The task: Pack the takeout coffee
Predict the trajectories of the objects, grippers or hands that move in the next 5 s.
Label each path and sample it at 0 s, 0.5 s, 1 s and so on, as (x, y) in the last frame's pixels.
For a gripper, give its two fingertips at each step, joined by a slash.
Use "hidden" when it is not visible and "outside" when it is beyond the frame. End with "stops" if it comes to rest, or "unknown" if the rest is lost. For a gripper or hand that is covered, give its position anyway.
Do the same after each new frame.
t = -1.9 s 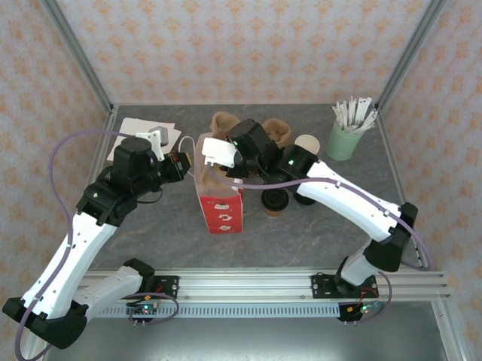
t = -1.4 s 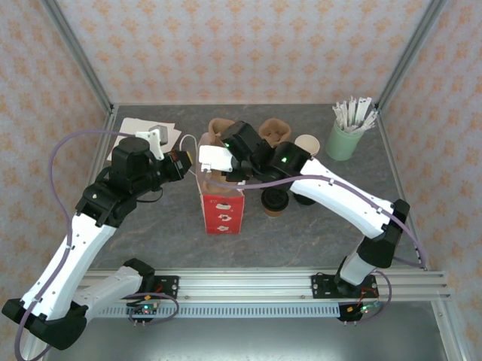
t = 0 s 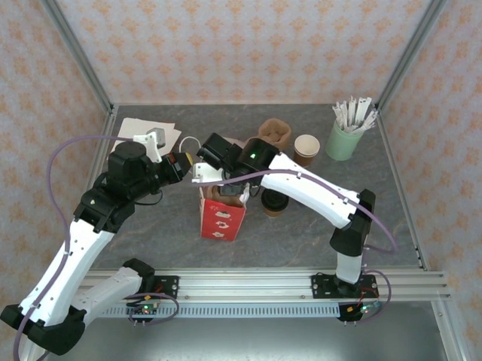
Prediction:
brown pulp cup carrier: (226, 180) (227, 186) (227, 188) (227, 190) (227, 194) (227, 196) (227, 198) (227, 199) (224, 198) hidden (232, 202)
robot's right gripper: (227, 185)/(227, 173) (232, 187)/(233, 175) (236, 188)/(237, 177) (237, 193)/(238, 183) (238, 197)/(239, 187) (242, 201)/(243, 191) (243, 207)/(244, 197) (242, 208)/(245, 195) (235, 206)/(240, 188) (235, 200)/(240, 178) (230, 195)/(237, 170)

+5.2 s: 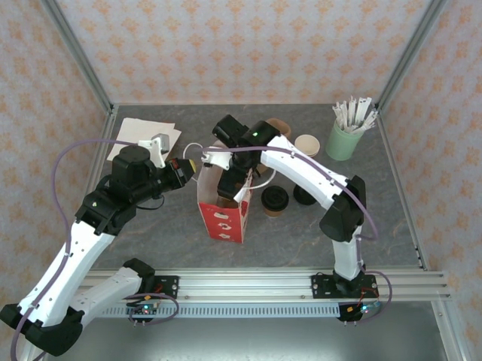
robot's left gripper: (194, 165)/(194, 165) (194, 165)/(194, 165) (193, 166)/(196, 164) (172, 156)/(196, 150) (175, 139)/(205, 136) (201, 136)/(225, 141) (211, 145)/(221, 147) (209, 148)/(210, 148) (196, 155)/(201, 156) (169, 140)/(199, 143) (147, 153)/(180, 153)
robot's right gripper: (226, 192)/(234, 166) (221, 173)/(235, 148) (217, 147)/(239, 125) (242, 109)/(273, 98) (298, 129)/(329, 133) (298, 162)/(328, 167) (297, 167)/(326, 172) (293, 172)/(322, 179) (279, 186)/(307, 193) (270, 191)/(298, 198) (263, 190)/(291, 195)

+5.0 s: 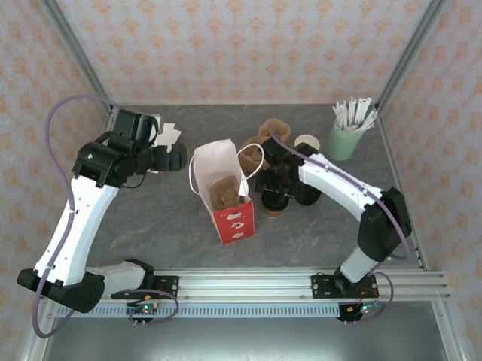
coffee cup with black lid: (275, 201) (275, 201) (275, 201) (275, 201) (276, 202) (281, 196) (291, 166) (282, 140) (252, 145) (229, 159) (228, 177)
robot's right gripper: (263, 190)/(291, 196) (263, 193)/(290, 198) (261, 195)/(288, 199) (262, 198)/(287, 202) (263, 199)/(287, 203) (269, 197)/(293, 200) (275, 165)/(303, 168) (277, 119)/(307, 123) (223, 139)/(251, 137) (209, 156)/(237, 153) (210, 179)/(237, 174)

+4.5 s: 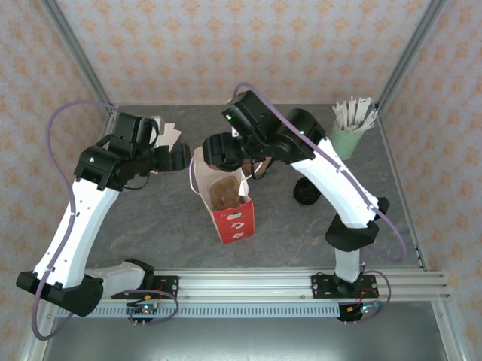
red paper bag: (224, 191) (226, 191) (227, 192) (227, 192) (227, 192) (230, 194) (238, 196) (241, 196) stops
brown pulp cup carrier: (229, 202) (230, 202) (231, 202) (232, 202) (233, 202) (235, 203) (240, 205) stops
coffee cup with black lid: (229, 158) (228, 175) (226, 189) (224, 186) (222, 183) (229, 189) (238, 195) (241, 196) (243, 197) (246, 201) (250, 203)
robot's left gripper: (154, 157)/(185, 154) (146, 157)/(178, 154) (154, 151)/(182, 143) (177, 142)/(200, 136) (197, 140)/(214, 136) (197, 141)/(215, 138) (201, 143)/(218, 140) (211, 149)/(226, 147) (215, 154)/(222, 154) (215, 157)/(216, 157) (212, 156)/(213, 156)
robot's right gripper: (210, 154)/(238, 151) (209, 178)/(237, 173) (210, 188)/(237, 182) (211, 178)/(239, 171) (205, 179)/(232, 171) (214, 188)/(240, 179) (224, 194)/(250, 185) (228, 192)/(254, 184) (228, 193)/(254, 186) (233, 202)/(258, 194) (241, 210)/(266, 202)

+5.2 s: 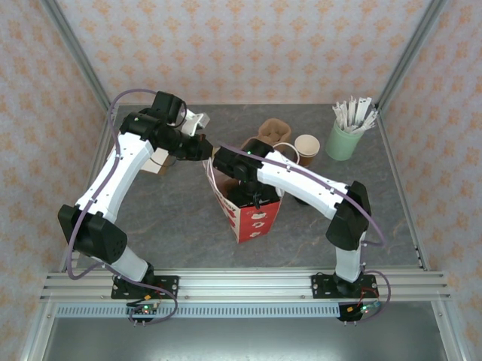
robot's right gripper: (242, 211)/(267, 203) (240, 214)/(264, 207) (237, 217)/(261, 210) stops

